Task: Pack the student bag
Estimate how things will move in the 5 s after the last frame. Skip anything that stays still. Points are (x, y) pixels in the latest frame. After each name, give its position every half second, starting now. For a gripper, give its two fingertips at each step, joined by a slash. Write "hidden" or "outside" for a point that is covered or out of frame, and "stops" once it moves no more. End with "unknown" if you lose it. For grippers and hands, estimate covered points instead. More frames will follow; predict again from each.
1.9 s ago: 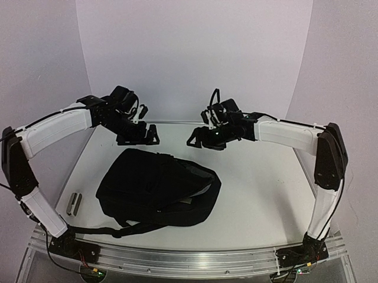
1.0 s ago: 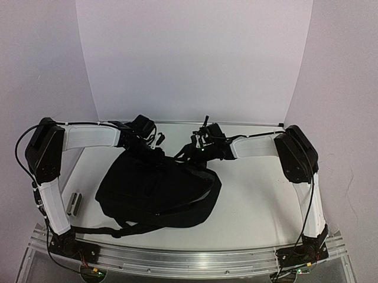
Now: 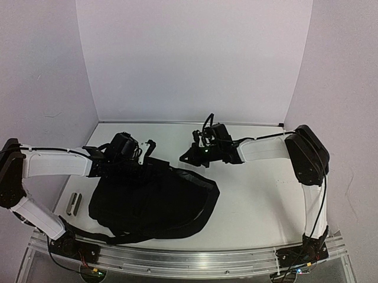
left gripper: (151, 180)/(148, 181) (153, 180)/(150, 182) (154, 180)/(150, 182) (154, 180)/(150, 181) (154, 179)/(150, 180) (153, 179)/(150, 180) (153, 180)/(149, 181) (156, 180)/(153, 181) (159, 181)/(155, 182) (162, 182)/(158, 183) (166, 183)/(163, 185)
right gripper: (179, 159)/(181, 160) (176, 170)/(178, 173) (174, 171)/(178, 174) (173, 170)/(176, 172) (175, 169)/(179, 172) (176, 168)/(180, 171) (173, 168)/(178, 171) (176, 169)/(180, 172) (183, 172)/(185, 175) (187, 176)/(190, 179) (192, 181)/(196, 185)

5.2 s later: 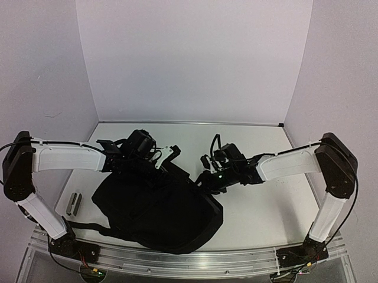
black backpack: (158, 205) (158, 205) (158, 206) (159, 206) (156, 200) (153, 193) (152, 190) (152, 189) stops
left gripper: (168, 184)/(164, 185) (168, 184)/(165, 185) (168, 184)/(165, 185) (169, 185)/(165, 186) (162, 178)/(158, 180) (157, 165)/(152, 167) (169, 150)/(165, 152) (185, 151)/(179, 155) (195, 168)/(185, 172) (198, 167)/(190, 169) (192, 157)/(189, 159)
right gripper: (194, 183)/(198, 187) (197, 183)/(200, 187) (199, 183)/(202, 187) (202, 184)/(205, 187) (207, 187)/(210, 190) (208, 184)/(211, 186) (209, 178)/(212, 180) (211, 173)/(213, 176) (211, 173)/(213, 175) (211, 172)/(214, 175) (211, 169)/(214, 171)

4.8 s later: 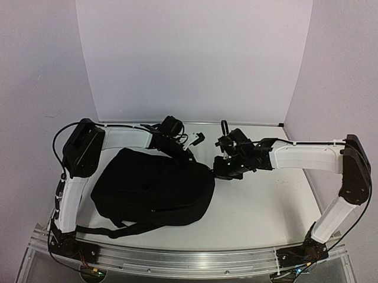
black backpack: (152, 187) (152, 186) (149, 186) (142, 190) (142, 189) (142, 189) (142, 189) (142, 189) (145, 186) (146, 179) (145, 178)
left gripper: (196, 163)/(193, 164) (185, 149)/(182, 150) (172, 145)/(169, 146) (159, 146)/(156, 148) (165, 144)/(158, 148) (184, 150)/(171, 156) (188, 155)/(176, 161) (186, 157)/(181, 160) (183, 145)/(180, 148) (168, 131)/(165, 133) (163, 133)/(160, 134)
right gripper: (212, 171)/(214, 173) (209, 166)/(212, 168) (204, 164)/(206, 166) (195, 167)/(197, 169) (194, 161)/(196, 163) (195, 158)/(198, 161) (194, 159)/(197, 162) (196, 161)/(198, 164) (197, 163)/(199, 166) (188, 169)/(191, 171) (191, 168)/(193, 170)

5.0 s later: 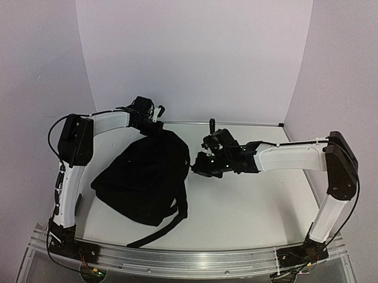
black backpack: (145, 177) (169, 183) (177, 186) stops
left gripper: (162, 133)/(159, 134) (155, 137)/(152, 140) (154, 143)/(140, 152) (147, 157)/(137, 164) (139, 172)/(134, 177) (135, 180)/(133, 184) (135, 180)/(133, 184) (133, 179)/(131, 183) (131, 177)/(129, 182) (125, 173)/(120, 181) (94, 168)/(74, 186)
right gripper: (191, 167)/(193, 170) (217, 146)/(220, 148) (207, 136)/(216, 141) (185, 153)/(194, 159) (161, 171)/(171, 178) (147, 184)/(155, 190) (147, 186)/(150, 188) (171, 175)/(174, 177) (190, 166)/(193, 169) (206, 159)/(209, 161) (209, 154)/(213, 160)

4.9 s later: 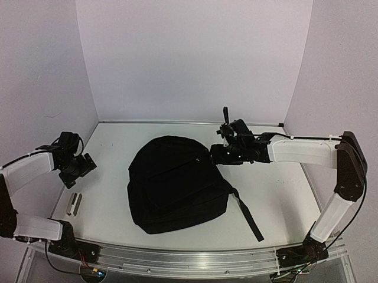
grey and white stapler: (74, 204) (74, 204) (88, 198) (95, 195) (101, 191) (121, 157) (156, 145) (160, 145) (167, 138) (170, 135) (169, 137)
left gripper: (96, 167)/(76, 184) (81, 178)/(65, 203) (92, 184)/(81, 202) (96, 187)/(89, 196) (101, 181)/(95, 188) (121, 146)/(118, 152) (159, 130)/(156, 135) (163, 128)/(160, 132) (162, 134)/(159, 138) (166, 142)/(164, 146) (171, 141)/(169, 144)
right gripper: (209, 154)/(213, 160) (206, 153)/(212, 159) (206, 153)/(211, 159) (206, 153)/(211, 159) (203, 147)/(210, 154) (187, 140)/(196, 148) (161, 139)/(160, 149) (159, 138)/(157, 144) (162, 132)/(161, 135) (165, 129)/(163, 132) (164, 129)/(163, 133)

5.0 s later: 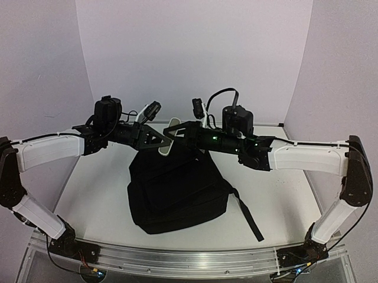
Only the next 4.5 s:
black backpack: (175, 185) (175, 185) (175, 185) (175, 183) (191, 170) (194, 167) stops
grey and white stapler: (169, 137) (159, 141) (153, 141) (152, 144) (154, 149) stops
left gripper: (171, 141)/(169, 144) (162, 144)/(160, 148) (157, 144)/(154, 147) (155, 147)/(153, 150) (158, 152)/(155, 155) stops
right gripper: (164, 129)/(163, 133) (201, 144)/(209, 157) (220, 185)/(223, 195) (219, 180)/(221, 184) (225, 132)/(228, 136) (209, 141)/(217, 146) (195, 152)/(204, 156) (194, 155)/(200, 158) (196, 155)/(200, 157) (203, 153)/(207, 154)

